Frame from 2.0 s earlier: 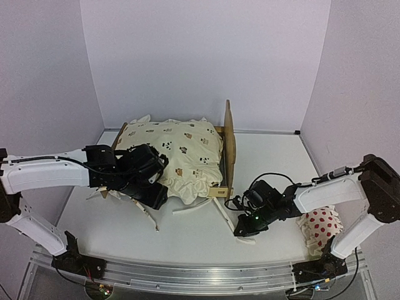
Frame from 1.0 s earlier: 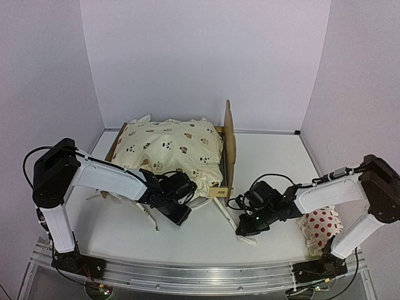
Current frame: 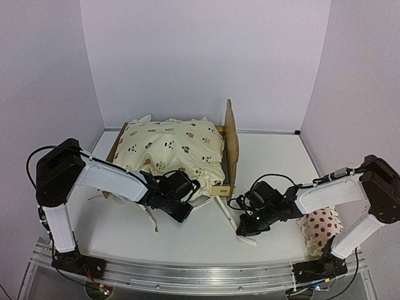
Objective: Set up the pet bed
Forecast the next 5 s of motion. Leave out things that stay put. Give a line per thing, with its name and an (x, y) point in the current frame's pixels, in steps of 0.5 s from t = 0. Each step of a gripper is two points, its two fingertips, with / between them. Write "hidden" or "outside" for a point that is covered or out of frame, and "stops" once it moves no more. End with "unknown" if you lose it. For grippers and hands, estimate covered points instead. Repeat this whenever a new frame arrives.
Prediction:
white tie strap: (195, 208) (195, 211) (193, 212) (195, 213) (201, 218) (208, 224) (211, 226) stops
white tie strap: (233, 224) (226, 224) (202, 226) (200, 226) (200, 226) (200, 226) (199, 226) (199, 226) (201, 225) (201, 223) (202, 219)
robot's left gripper: (185, 214)/(185, 214) (186, 221)/(186, 221) (190, 217)/(190, 217) (192, 219)/(192, 219) (202, 232)/(202, 232) (212, 236)/(213, 237) (204, 232)/(218, 240) (189, 235)/(201, 242) (198, 242)/(198, 242) (199, 237)/(199, 237) (199, 230)/(199, 230)
robot's right gripper: (238, 233)/(238, 233) (229, 233)/(229, 233) (196, 235)/(199, 236) (210, 238)/(219, 239) (237, 233)/(246, 231) (241, 231)/(250, 230) (238, 227)/(248, 225) (231, 223)/(241, 220) (231, 221)/(242, 218) (224, 223)/(230, 217) (220, 236)/(222, 228)

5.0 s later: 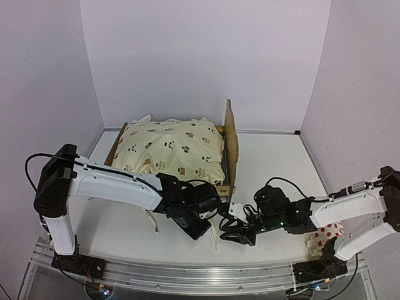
white tie strap: (212, 224) (212, 224) (212, 223) (212, 223) (212, 224) (214, 223) (219, 217) (223, 215) (224, 214) (225, 212) (227, 209)
white tie strap: (202, 219) (202, 219) (202, 218) (202, 217) (201, 217) (203, 216) (209, 211) (211, 208) (211, 207) stops
robot's left gripper: (199, 231)/(199, 231) (199, 228)/(199, 228) (199, 225)/(199, 225) (198, 224)/(198, 224) (198, 225)/(198, 225) (195, 219)/(202, 224) (192, 203)/(200, 207) (198, 202)/(206, 206) (199, 199)/(205, 202) (204, 198)/(204, 198) (205, 201)/(205, 201)
robot's right gripper: (221, 236)/(222, 228) (209, 233)/(210, 225) (204, 220)/(206, 213) (203, 215)/(205, 209) (202, 215)/(203, 214) (203, 213)/(203, 213) (217, 210)/(217, 210) (221, 206)/(221, 206) (222, 209)/(222, 209) (227, 208)/(227, 208) (229, 200)/(229, 200)

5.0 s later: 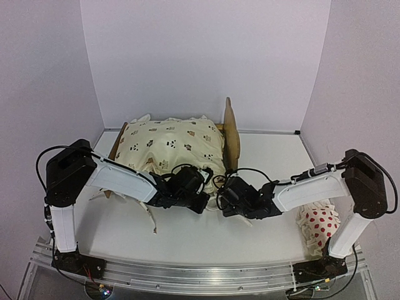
white tie strap: (227, 209) (219, 206) (212, 206) (210, 207) (210, 208) (210, 209) (210, 210) (210, 210) (209, 210) (209, 209) (209, 207)
robot's right gripper: (229, 200)/(229, 200) (231, 200)/(231, 200) (226, 202)/(226, 202) (216, 205)/(216, 205) (210, 212)/(220, 207) (218, 211)/(226, 207) (216, 213)/(222, 211) (214, 221)/(218, 219) (215, 223)/(218, 222) (212, 218)/(214, 217) (208, 213)/(212, 212)

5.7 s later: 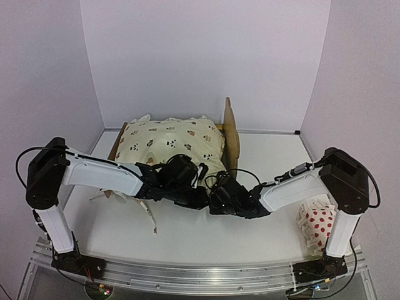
robot's left gripper: (206, 203)/(210, 203) (180, 201)/(190, 204) (166, 203)/(175, 205) (163, 203)/(172, 206) (164, 205)/(173, 207) (164, 206)/(172, 208) (170, 207)/(177, 210) (176, 210)/(184, 217) (181, 207)/(187, 218) (191, 206)/(194, 216) (195, 211)/(195, 211)
robot's right gripper: (210, 202)/(217, 203) (209, 204)/(217, 203) (195, 210)/(201, 208) (191, 205)/(199, 203) (188, 201)/(196, 198) (195, 199)/(195, 199) (194, 211)/(194, 211) (197, 216)/(197, 216) (201, 215)/(201, 215) stops

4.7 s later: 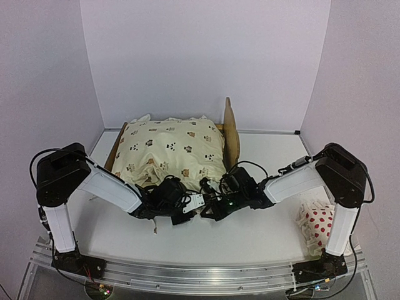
white tie strap: (207, 206) (208, 206) (210, 206) (213, 206) (213, 206) (215, 206) (215, 206) (213, 207) stops
white tie strap: (208, 206) (209, 206) (214, 205) (221, 205) (226, 203) stops
robot's left gripper: (193, 206)/(195, 214) (195, 211)/(195, 211) (195, 217)/(195, 217) (189, 222)/(191, 227) (195, 204)/(199, 216) (204, 204)/(206, 215) (209, 210)/(209, 210) (202, 216)/(202, 216) stops
robot's right gripper: (201, 215)/(201, 215) (202, 216)/(203, 215) (209, 209)/(219, 205) (235, 202)/(250, 200) (243, 202)/(259, 201) (248, 202)/(263, 202) (250, 204)/(265, 203) (246, 199)/(260, 202) (232, 197)/(244, 200) (233, 198)/(237, 199) (236, 199)/(236, 199)

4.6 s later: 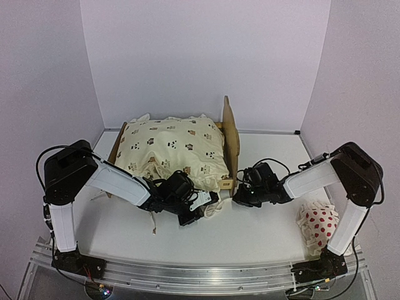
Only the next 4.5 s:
white tie strap: (212, 208) (211, 207) (207, 205) (202, 204) (193, 195) (186, 197) (185, 199) (182, 201) stops
white tie strap: (223, 202) (226, 202) (232, 198) (239, 194) (246, 184) (235, 203) stops
robot's left gripper: (202, 215)/(202, 215) (202, 215)/(202, 215) (195, 215)/(195, 215) (189, 212)/(189, 212) (177, 201)/(177, 201) (170, 202)/(170, 202) (158, 191)/(174, 201) (139, 186)/(162, 194) (132, 178)/(155, 183) (131, 182)/(154, 187)
robot's right gripper: (234, 198)/(236, 199) (239, 201)/(239, 201) (252, 207)/(252, 207) (267, 191)/(267, 191) (278, 176)/(278, 176) (290, 166)/(290, 166) (281, 171)/(289, 176) (288, 179)/(308, 189) (305, 207)/(328, 213) (312, 219)/(312, 219)

